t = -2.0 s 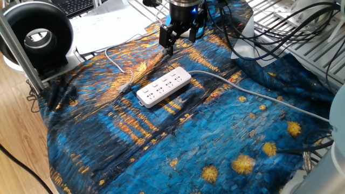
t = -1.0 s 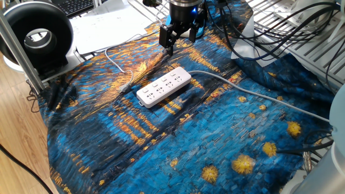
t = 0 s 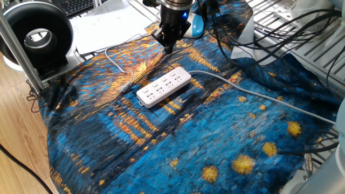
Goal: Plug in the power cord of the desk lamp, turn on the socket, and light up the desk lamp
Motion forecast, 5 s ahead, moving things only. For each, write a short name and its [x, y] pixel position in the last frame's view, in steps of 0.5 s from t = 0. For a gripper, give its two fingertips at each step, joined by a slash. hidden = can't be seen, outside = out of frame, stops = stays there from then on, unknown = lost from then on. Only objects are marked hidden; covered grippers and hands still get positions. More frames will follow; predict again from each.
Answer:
gripper: [168, 53]/[168, 53] [165, 55]/[165, 55] [164, 64]/[164, 64] [170, 63]/[171, 63] [172, 65]/[173, 64] [170, 70]/[171, 70] [153, 63]/[154, 62] [146, 66]/[146, 65] [150, 72]/[149, 70] [140, 75]/[139, 69] [129, 75]/[127, 70]

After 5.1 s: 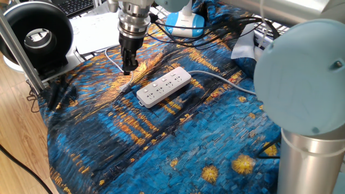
gripper: [127, 76]/[125, 71] [124, 77]/[122, 72] [125, 82]/[122, 77] [123, 80]/[120, 76] [126, 82]/[122, 77] [125, 84]/[120, 80] [125, 86]/[121, 81] [129, 85]/[124, 80] stops

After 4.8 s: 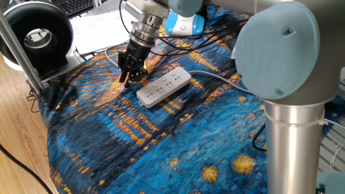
grey-white lamp power plug: [125, 88] [125, 88] [125, 88] [124, 88] [124, 88] [126, 85] [141, 80] [156, 74] [164, 73] [166, 72] [168, 73]
gripper: [128, 87]/[122, 82] [129, 88]/[124, 83] [129, 90]/[124, 85] [129, 90]/[124, 86] [127, 89]/[127, 88] [127, 87]/[127, 86] [141, 81]/[141, 81] [159, 75]/[159, 75] [167, 73]/[167, 73] [170, 72]/[170, 72] [171, 73]/[171, 72]

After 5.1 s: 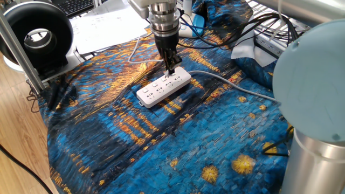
grey-white lamp power plug: [168, 73] [168, 74] [169, 76] [170, 76] [173, 74] [176, 73] stops
gripper: [171, 73]/[170, 73] [171, 73]/[171, 72] [171, 75]/[171, 75] [172, 76]/[172, 76] [176, 73]/[175, 73] [178, 72]/[177, 72] [180, 69]/[180, 69] stops

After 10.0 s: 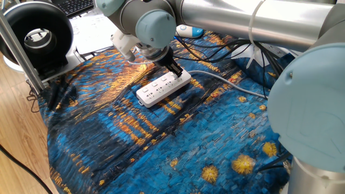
gripper: [179, 75]/[178, 75] [178, 77]/[178, 76] [179, 78]/[177, 76] [180, 82]/[173, 75] [180, 81]/[173, 75] [175, 81]/[170, 76] [168, 82]/[162, 73] [169, 78]/[160, 70] [172, 78]/[162, 69] [170, 83]/[161, 72] [173, 81]/[164, 71]

